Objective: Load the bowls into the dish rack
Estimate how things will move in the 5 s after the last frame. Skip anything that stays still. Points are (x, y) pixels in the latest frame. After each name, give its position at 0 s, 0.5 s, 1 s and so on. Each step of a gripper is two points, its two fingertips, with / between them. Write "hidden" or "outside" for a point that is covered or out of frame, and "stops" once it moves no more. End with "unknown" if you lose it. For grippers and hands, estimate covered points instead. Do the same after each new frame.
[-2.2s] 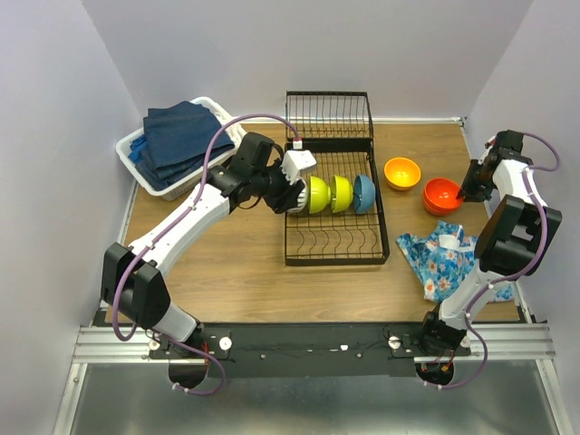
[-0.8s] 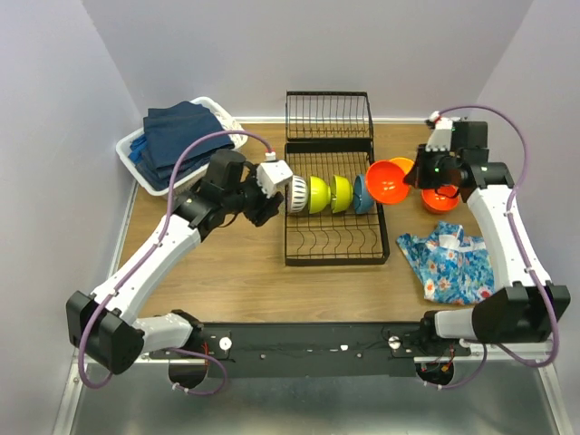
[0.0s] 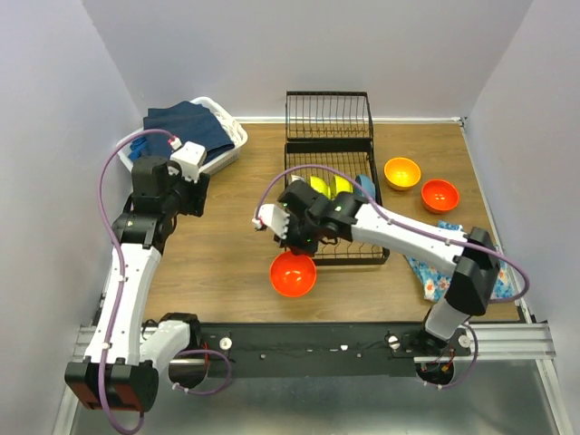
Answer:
red-orange bowl: (293, 274) (275, 280) (261, 286) (262, 287) (262, 287) (262, 287) hidden hidden hidden hidden hidden
robot's left gripper: (187, 188)/(205, 195) (169, 190)/(189, 196) (177, 200)/(197, 207) (183, 200)/(203, 210) (232, 224)/(243, 241) (264, 261)/(268, 280) (261, 296)/(260, 310) (263, 298)/(262, 308) (270, 290)/(269, 299) (263, 307)/(261, 317) (260, 313)/(260, 313)
robot's right gripper: (294, 252)/(294, 252) (271, 262)/(271, 262) (257, 270)/(257, 267) (261, 266)/(260, 253) (367, 172)/(387, 164) (410, 174)/(437, 177) (416, 186)/(442, 190) (422, 187)/(449, 192) (420, 193)/(446, 198) stops

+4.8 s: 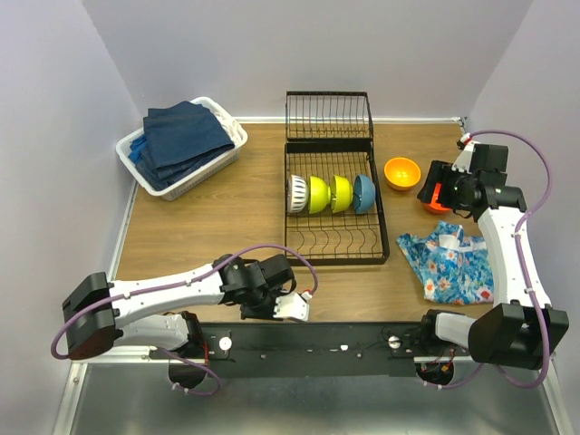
red-orange bowl: hidden (259, 285) (297, 264) (349, 235) (386, 219) (387, 219) (385, 226) (382, 230) (381, 229) (379, 227) (373, 229)
robot's left gripper: (261, 312)/(260, 317) (252, 315)/(252, 315) (284, 294)/(284, 294) (371, 233)/(371, 233) (393, 228)/(393, 228) (392, 219)/(392, 219) (386, 225)/(386, 225) (381, 228)/(381, 228) (379, 225)/(379, 225) (377, 226)/(377, 226) (374, 230)/(374, 230)
robot's right gripper: (420, 195)/(446, 200) (418, 196)/(444, 201) (419, 193)/(445, 198) (424, 197)/(451, 202) (425, 200)/(452, 206) (426, 205)/(452, 211) stops

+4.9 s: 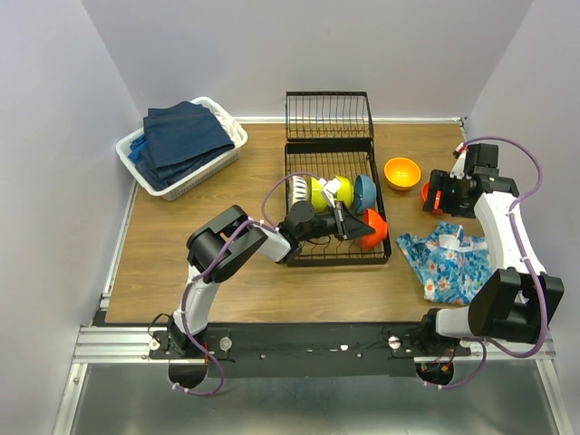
red-orange bowl: (373, 229) (371, 229) (365, 230) stops
red-orange bowl: (440, 197) (440, 197) (440, 197) (440, 197) (440, 197) (440, 197) (440, 197) (441, 180) (407, 181) (330, 262) (299, 295)
robot's left gripper: (374, 230)/(374, 230) (374, 230)/(374, 230) (367, 234)/(367, 234) (358, 234)/(363, 237) (348, 224)/(358, 235) (294, 205)/(312, 224) (238, 188)/(260, 202) (219, 187)/(238, 197) (198, 177)/(223, 187) (188, 208)/(210, 209) (183, 213)/(206, 220)
robot's right gripper: (425, 208)/(451, 213) (425, 208)/(451, 213) (424, 208)/(450, 213) (426, 203)/(452, 209) (433, 185)/(459, 191) (443, 178)/(463, 182) (441, 186)/(459, 189) (452, 192)/(453, 192) (446, 165)/(446, 165) (334, 236)/(334, 236) (299, 279)/(299, 279)

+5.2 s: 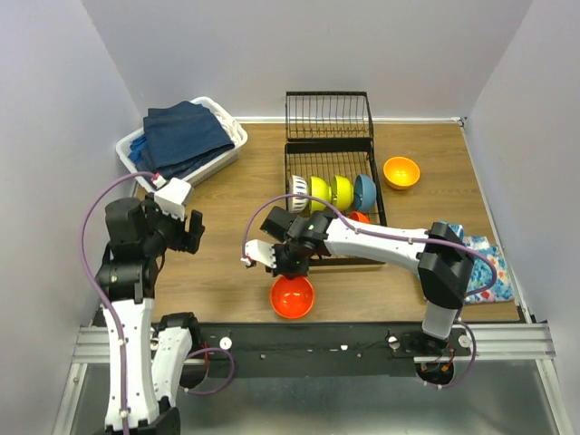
red-orange bowl: (292, 296) (287, 295) (287, 295) (287, 295) (287, 295) (285, 294) (288, 287) (312, 258) (336, 227) (343, 227) (343, 230)
robot's left gripper: (180, 216)/(204, 226) (197, 221)/(216, 239) (266, 247)/(268, 268) (277, 306)/(273, 324) (285, 306)/(282, 317) (280, 319)/(280, 319) (273, 318)/(273, 318) (331, 236)/(331, 236) (338, 230)/(338, 230) (343, 226)/(343, 226) (344, 227)/(344, 227)
robot's right gripper: (288, 277)/(288, 277) (287, 276)/(286, 263) (362, 174)/(384, 165) (397, 175)/(422, 170) (406, 185)/(431, 184) (406, 187)/(431, 186) (407, 189)/(432, 188) (406, 187)/(431, 186) (410, 188)/(435, 187) (410, 191)/(435, 189) (411, 194)/(435, 191)

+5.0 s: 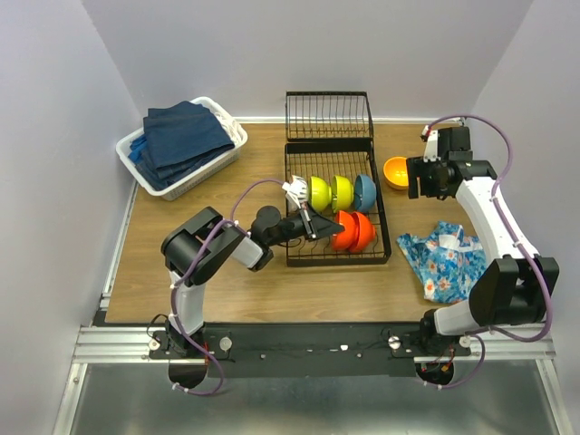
yellow-orange bowl: (401, 173) (401, 173) (401, 173) (401, 173) (401, 173) (401, 173) (401, 171) (401, 170) (402, 170) (403, 167) (405, 150)
robot's left gripper: (344, 227)/(344, 227) (340, 226)/(340, 226) (333, 229)/(337, 229) (321, 235)/(330, 239) (304, 224)/(314, 228) (282, 223)/(292, 227) (262, 226)/(273, 231) (245, 215)/(257, 220) (239, 222)/(250, 225) (237, 222)/(248, 225) (233, 210)/(245, 214)
robot's right gripper: (411, 194)/(435, 191) (410, 190)/(435, 187) (406, 182)/(430, 182) (409, 172)/(430, 173) (409, 170)/(425, 171) (413, 168)/(419, 169) (418, 164)/(421, 165) (420, 165)/(430, 167) (416, 170)/(423, 171) (417, 172)/(417, 172) (420, 150)/(420, 150)

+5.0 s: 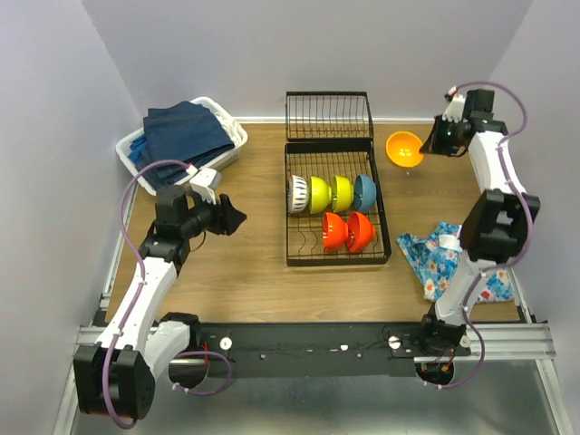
yellow-orange bowl: (405, 150) (332, 214) (300, 277) (292, 288) (289, 292) (289, 292) (289, 291) (283, 293) (296, 260) (303, 236) (304, 224)
robot's left gripper: (233, 210)/(245, 214) (218, 186)/(232, 192) (212, 196)/(228, 205) (209, 215)/(225, 226) (231, 237)/(238, 255) (272, 288)/(271, 304) (285, 304)/(283, 315) (283, 314)/(283, 314) (290, 291)/(290, 291) (312, 218)/(312, 218) (304, 222)/(304, 222)
robot's right gripper: (420, 150)/(420, 150) (329, 215)/(329, 215) (297, 271)/(297, 271) (284, 277)/(284, 270) (292, 241)/(296, 226) (378, 181)/(395, 177) (404, 193)/(420, 193) (404, 195)/(421, 196) (402, 197)/(418, 198) (406, 195)/(422, 196) (409, 197)/(426, 196)

